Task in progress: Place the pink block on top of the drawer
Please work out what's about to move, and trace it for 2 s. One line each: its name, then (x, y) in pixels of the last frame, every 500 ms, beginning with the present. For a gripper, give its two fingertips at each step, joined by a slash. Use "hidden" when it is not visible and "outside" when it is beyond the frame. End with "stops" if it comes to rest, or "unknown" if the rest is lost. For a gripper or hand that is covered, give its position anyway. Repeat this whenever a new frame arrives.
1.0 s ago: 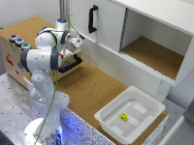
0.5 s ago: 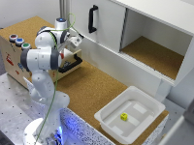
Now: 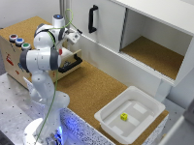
pink block: (59, 52) (52, 43) hidden hidden hidden
gripper: (61, 47)/(59, 49) (51, 37)/(50, 40) (43, 34)/(41, 37) (41, 34)/(39, 36) (42, 33)/(38, 35)

